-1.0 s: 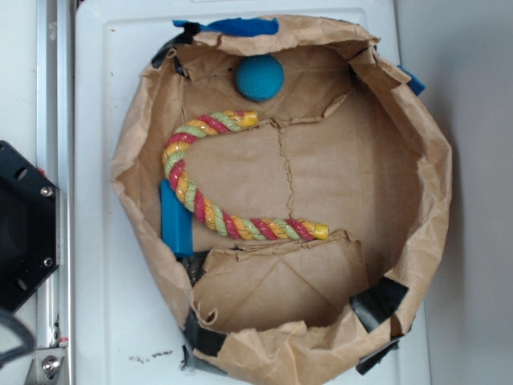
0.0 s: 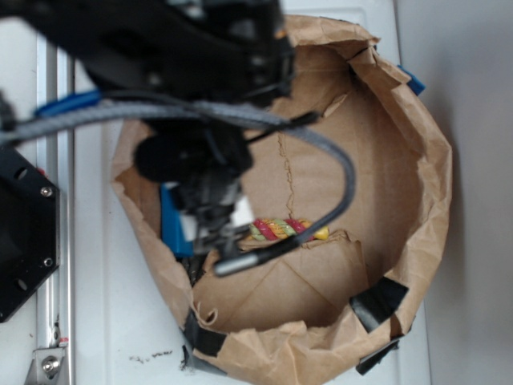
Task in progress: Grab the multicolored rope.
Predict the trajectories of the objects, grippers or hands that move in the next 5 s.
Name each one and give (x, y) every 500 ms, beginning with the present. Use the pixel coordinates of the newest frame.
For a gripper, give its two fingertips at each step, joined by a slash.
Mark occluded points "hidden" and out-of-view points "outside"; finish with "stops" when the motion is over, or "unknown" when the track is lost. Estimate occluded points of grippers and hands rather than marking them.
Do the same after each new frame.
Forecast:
robot's right gripper: (197, 116)/(223, 227) (218, 115)/(250, 220) (248, 114)/(276, 202) (255, 130)/(294, 203) (254, 130)/(294, 203) (221, 132)/(255, 200) (189, 150)/(217, 217) (253, 117)/(279, 182) (285, 100)/(313, 163) (255, 109)/(276, 178) (241, 112)/(264, 178)

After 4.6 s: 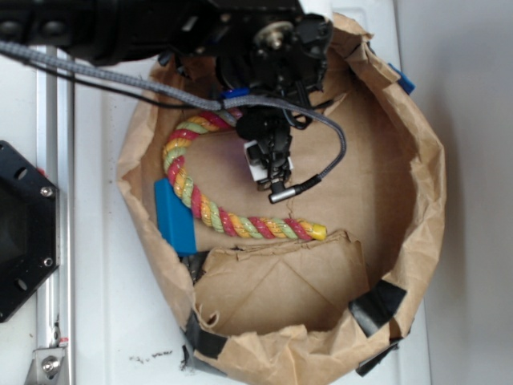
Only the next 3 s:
robot's right gripper: (251, 111)/(273, 179) (233, 114)/(257, 179) (222, 119)/(243, 184) (233, 122)/(250, 185) (242, 134)/(254, 176) (246, 138)/(255, 167) (253, 142)/(265, 174)

